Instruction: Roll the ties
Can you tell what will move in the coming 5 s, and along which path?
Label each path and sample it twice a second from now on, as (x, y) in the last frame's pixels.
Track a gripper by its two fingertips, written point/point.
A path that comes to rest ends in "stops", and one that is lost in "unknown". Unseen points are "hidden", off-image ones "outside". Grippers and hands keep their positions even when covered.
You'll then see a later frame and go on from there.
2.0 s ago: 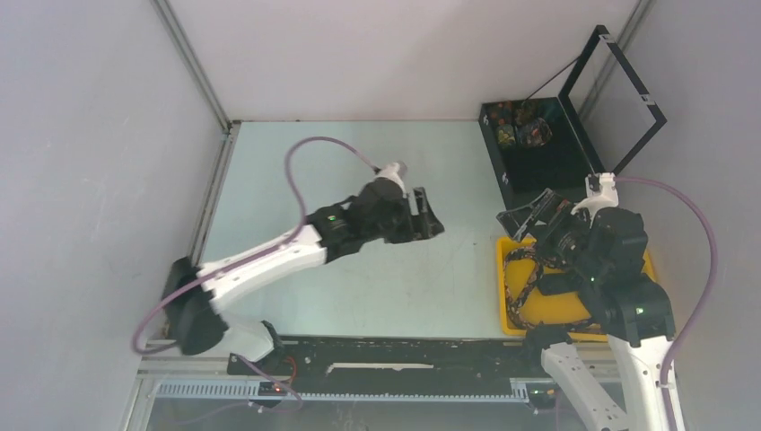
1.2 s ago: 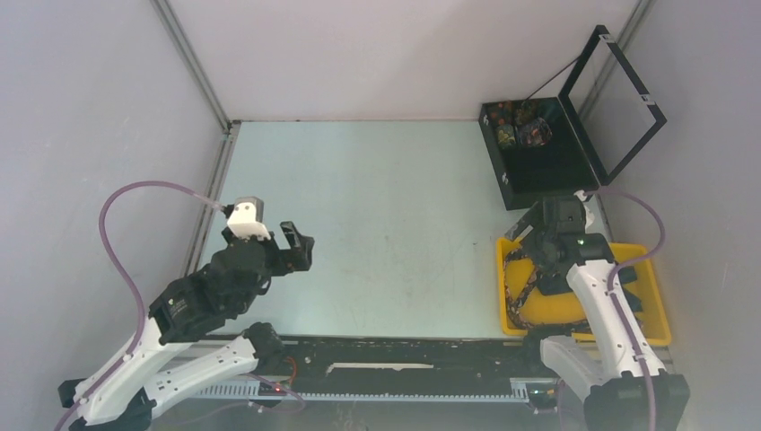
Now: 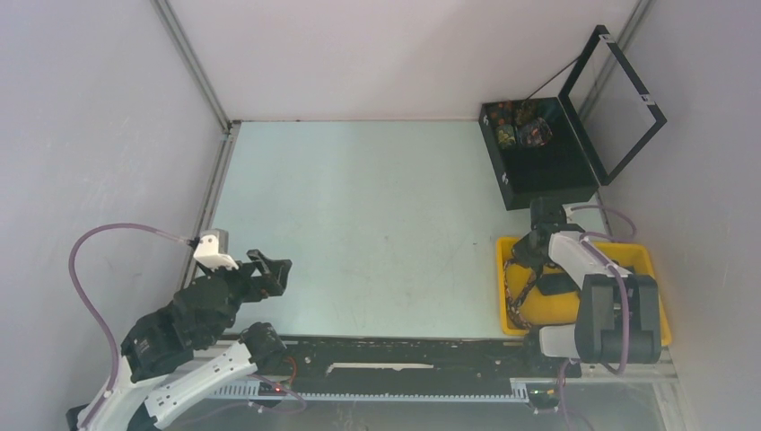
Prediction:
black floral tie: (542, 294) (548, 279) (501, 245) (456, 224) (447, 216) (456, 234) (427, 231) (430, 226) (430, 217) stops
robot's left gripper: (256, 263)/(289, 259) (258, 266)/(289, 261) (258, 266)/(289, 261) (256, 264)/(286, 258) (256, 264)/(286, 257) (256, 264)/(286, 257) (256, 264)/(286, 257) (264, 262)/(296, 257) (323, 255)/(354, 257) (387, 258)/(417, 268) (401, 274)/(421, 283)
robot's right gripper: (516, 260)/(516, 260) (525, 207)/(525, 207) (481, 185)/(481, 185) (423, 174)/(423, 174) (455, 159)/(455, 159) (464, 162)/(464, 162) (411, 167)/(411, 167) (421, 162)/(442, 163) (432, 152)/(461, 156) (463, 195)/(494, 199) (468, 207)/(499, 212)

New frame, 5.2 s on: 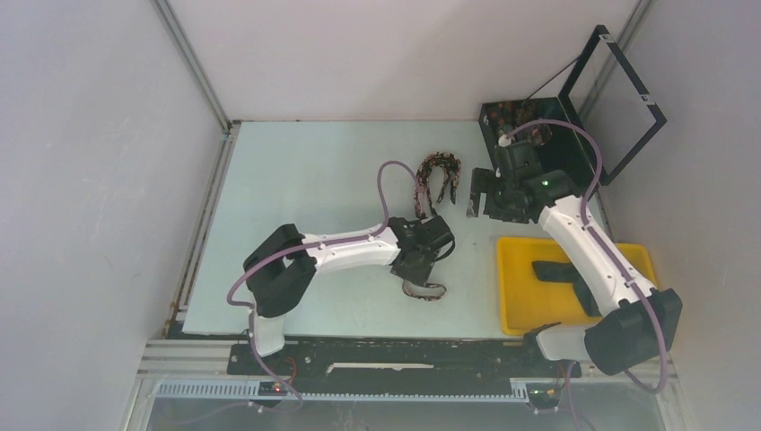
black floral tie: (430, 214) (426, 218) (411, 224) (401, 230) (401, 230) (401, 231) (399, 228) (396, 226) stops
robot's left gripper: (407, 277)/(420, 282) (418, 284)/(418, 284) (378, 270)/(378, 270) (340, 278)/(360, 271) (367, 287)/(387, 293) (380, 299)/(388, 302) (375, 297)/(375, 297) (343, 281)/(343, 281) (326, 284)/(326, 284) (303, 263)/(320, 249) (366, 234)/(379, 231)
robot's right gripper: (469, 213)/(500, 217) (473, 226)/(505, 230) (463, 235)/(494, 237) (448, 246)/(479, 247) (438, 215)/(467, 217) (440, 200)/(465, 199) (455, 205)/(455, 205) (478, 185)/(478, 185) (476, 168)/(476, 168) (469, 166)/(469, 166) (466, 167)/(466, 167)

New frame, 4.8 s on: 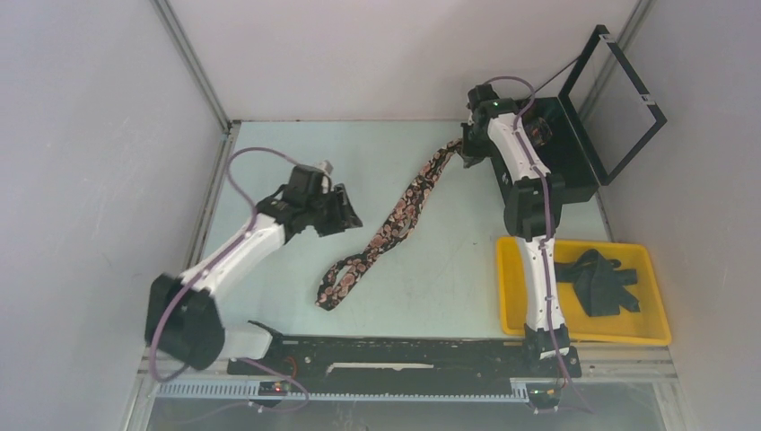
black floral tie: (392, 229) (392, 229) (392, 229) (392, 229) (392, 229) (391, 232) (384, 243) stops
robot's left gripper: (346, 229)/(361, 224) (379, 249)/(388, 247) (377, 266)/(384, 264) (374, 293)/(380, 291) (393, 218)/(404, 215) (386, 239)/(396, 237) (381, 254)/(388, 252) (375, 276)/(382, 274) (371, 274)/(380, 271) (365, 264)/(378, 261) (363, 256)/(376, 254)
robot's right gripper: (466, 166)/(466, 166) (465, 169)/(465, 169) (459, 172)/(464, 173) (451, 141)/(475, 147) (441, 141)/(470, 145) (453, 171)/(481, 175) (431, 184)/(451, 187) (417, 166)/(432, 168) (424, 154)/(435, 158) (418, 149)/(429, 155) (423, 152)/(438, 156)

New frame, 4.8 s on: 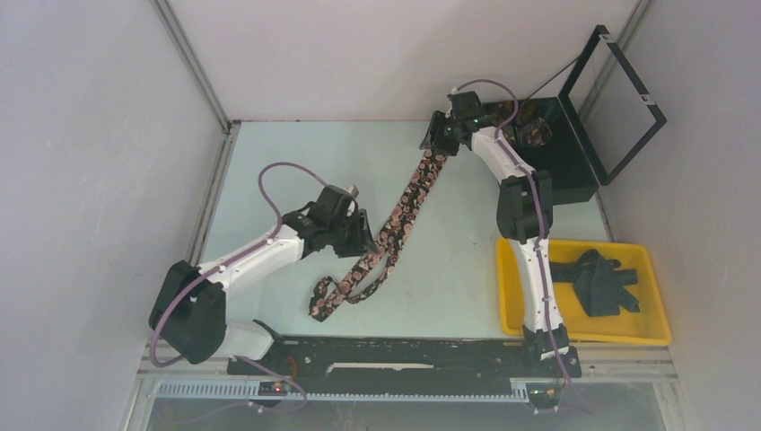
robot's left gripper: (365, 253)/(378, 251) (359, 265)/(371, 262) (354, 271)/(366, 269) (354, 272)/(366, 269) (354, 272)/(366, 269) (353, 274)/(365, 271) stops
robot's right gripper: (422, 148)/(435, 152) (425, 160)/(440, 163) (424, 168)/(438, 168) (428, 167)/(442, 167) (432, 168)/(435, 167) (431, 171)/(437, 170) (434, 170)/(434, 170) stops

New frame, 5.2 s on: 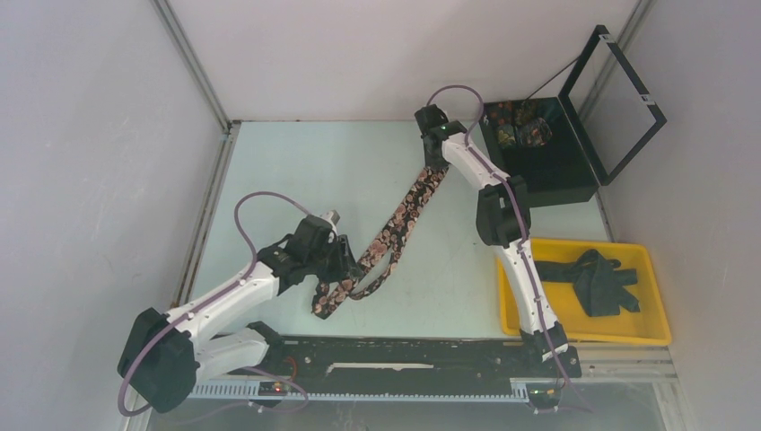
robot's left gripper: (351, 276)/(362, 274) (351, 276)/(362, 274) (352, 279)/(363, 277) (350, 279)/(361, 277) (335, 288)/(350, 283) (312, 304)/(324, 294) (312, 307)/(324, 296) (314, 305)/(325, 296) (325, 299)/(325, 299) (335, 302)/(335, 302) (341, 313)/(348, 310)
robot's right gripper: (440, 167)/(440, 167) (443, 147)/(443, 147) (446, 133)/(446, 133) (450, 138)/(450, 138) (435, 136)/(456, 136) (415, 142)/(439, 142) (413, 215)/(420, 215) (406, 216)/(412, 216) stops

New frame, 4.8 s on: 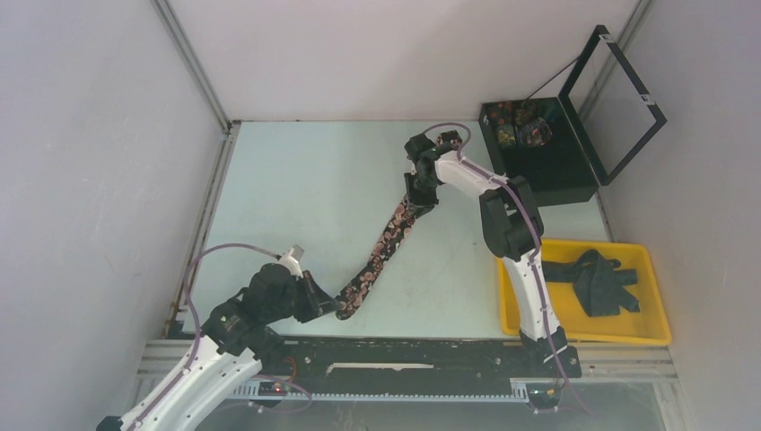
black floral tie: (398, 226) (395, 228) (394, 229) (393, 228) (391, 225) (391, 225) (391, 225) (391, 225) (398, 226) (387, 215) (382, 210)
robot's left gripper: (341, 305)/(341, 305) (339, 308)/(351, 304) (330, 282)/(341, 278) (329, 264)/(339, 259) (342, 241)/(351, 238) (356, 230)/(365, 228) (376, 254)/(386, 254) (392, 282)/(400, 281) (382, 267)/(388, 266) (367, 244)/(372, 243) (334, 233)/(340, 232)
robot's right gripper: (410, 217)/(415, 217) (399, 215)/(410, 214) (406, 248)/(414, 247) (398, 248)/(402, 247) (392, 237)/(396, 236) (433, 207)/(437, 207) (417, 164)/(421, 164) (414, 179)/(417, 180) (426, 181)/(428, 182) (433, 181)/(435, 182) (434, 181)/(436, 182)

